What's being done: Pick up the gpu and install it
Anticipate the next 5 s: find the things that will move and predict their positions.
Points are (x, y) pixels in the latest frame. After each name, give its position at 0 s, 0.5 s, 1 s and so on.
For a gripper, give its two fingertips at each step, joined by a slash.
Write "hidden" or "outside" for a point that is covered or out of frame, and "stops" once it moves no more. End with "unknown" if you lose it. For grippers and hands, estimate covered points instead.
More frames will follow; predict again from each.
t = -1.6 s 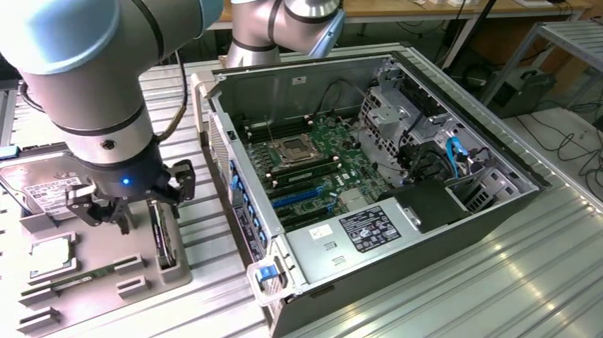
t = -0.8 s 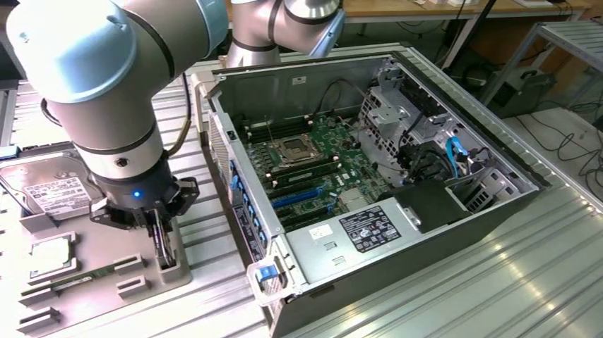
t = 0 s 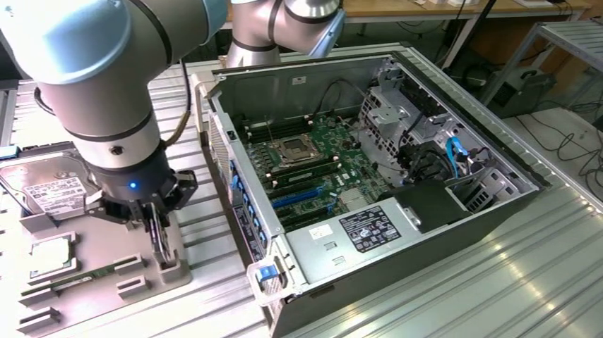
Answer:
graphics card: (159, 232) (156, 226) (153, 220) (150, 215) (147, 209) (145, 203) (142, 198) (140, 192) (138, 187) (133, 175) (129, 162)
gripper: (164, 222)/(151, 226) (162, 215)/(148, 219) (160, 209)/(146, 213) (158, 203)/(143, 207) (156, 197)/(141, 201) (153, 191)/(138, 195) (151, 185)/(135, 188) (150, 182)/(134, 185) (149, 178)/(133, 182) (145, 169)/(129, 173) (141, 155)/(123, 159)

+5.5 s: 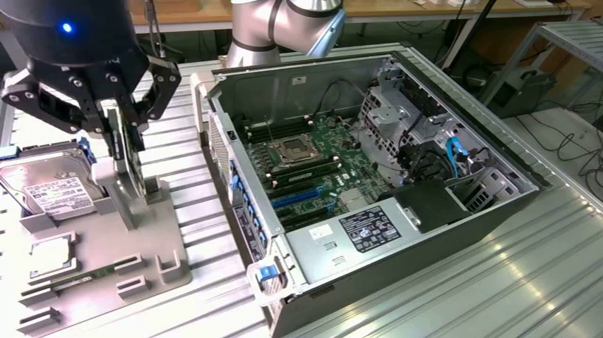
graphics card: (124, 148) (119, 136) (116, 128) (117, 126) (118, 123) (119, 121) (121, 119) (128, 118) (136, 116) (143, 115) (148, 114)
gripper: (137, 144)/(118, 147) (133, 134)/(114, 137) (131, 126)/(111, 129) (129, 120)/(108, 123) (129, 119)/(108, 123) (130, 119)/(109, 122) (137, 118)/(117, 121) (145, 117)/(125, 120) (152, 115)/(132, 119) (157, 115)/(138, 118) (162, 114)/(143, 117)

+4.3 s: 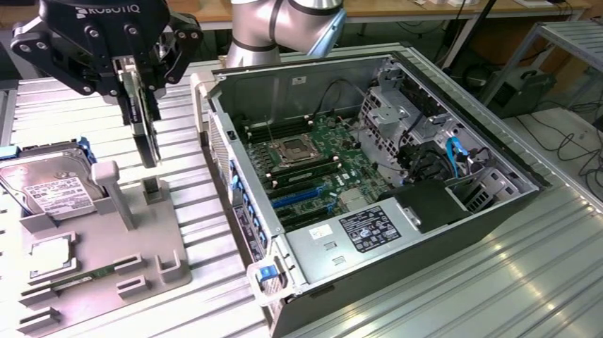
graphics card: (140, 115) (146, 115) (152, 114) (157, 113) (163, 111) (168, 110) (175, 109) (181, 108) (186, 107) (192, 105) (196, 105)
gripper: (154, 115)/(135, 118) (160, 114)/(141, 117) (164, 114)/(145, 117) (169, 113)/(150, 116) (173, 112)/(155, 115) (178, 111)/(160, 114) (184, 110)/(165, 113) (188, 110)/(170, 113) (193, 109)/(175, 112) (198, 108)/(180, 111) (203, 107)/(186, 110)

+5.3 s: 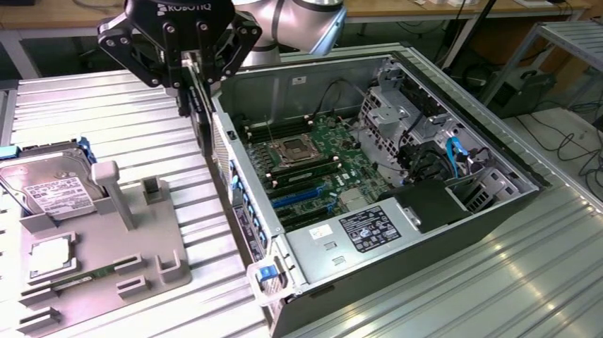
graphics card: (201, 104) (205, 104) (211, 103) (216, 102) (221, 101) (225, 100) (230, 100) (235, 99) (241, 98) (246, 97) (251, 96)
gripper: (206, 107)/(189, 110) (211, 106)/(194, 109) (216, 105)/(199, 108) (221, 105)/(204, 107) (225, 104)/(209, 107) (228, 104)/(212, 106) (234, 103)/(218, 105) (238, 102)/(222, 105) (242, 101)/(227, 104) (247, 101)/(231, 103) (252, 100)/(237, 102)

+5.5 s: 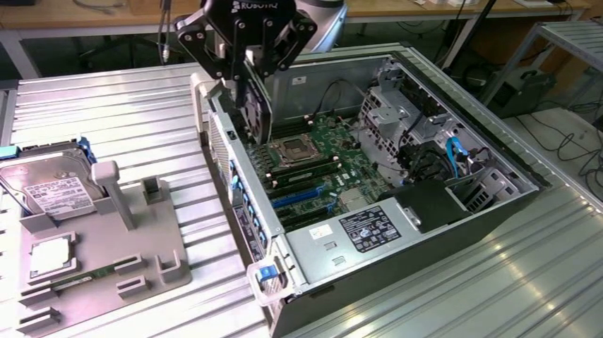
graphics card: (255, 95) (261, 94) (266, 93) (270, 92) (275, 92) (280, 91) (283, 90) (287, 89) (291, 89) (297, 88) (302, 86)
gripper: (256, 99)/(241, 102) (261, 98)/(246, 101) (265, 98)/(250, 100) (269, 97)/(254, 100) (273, 97)/(259, 99) (278, 96)/(264, 98) (282, 95)/(268, 98) (286, 95)/(272, 97) (290, 94)/(276, 96) (294, 93)/(280, 96) (300, 92)/(287, 95)

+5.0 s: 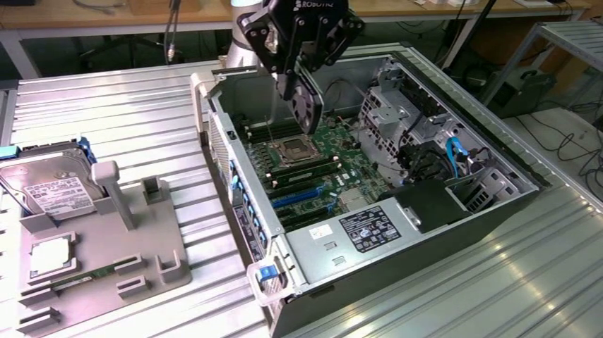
graphics card: (302, 86) (309, 85) (314, 85) (320, 84) (326, 83) (332, 82) (339, 81) (345, 80) (352, 79) (358, 78) (364, 77)
gripper: (300, 92)/(287, 95) (306, 92)/(292, 94) (311, 91)/(298, 93) (315, 90)/(302, 93) (321, 90)/(308, 92) (329, 89)/(316, 91) (334, 88)/(322, 90) (342, 87)/(330, 89) (351, 86)/(339, 88) (358, 85)/(347, 87) (360, 85)/(349, 87)

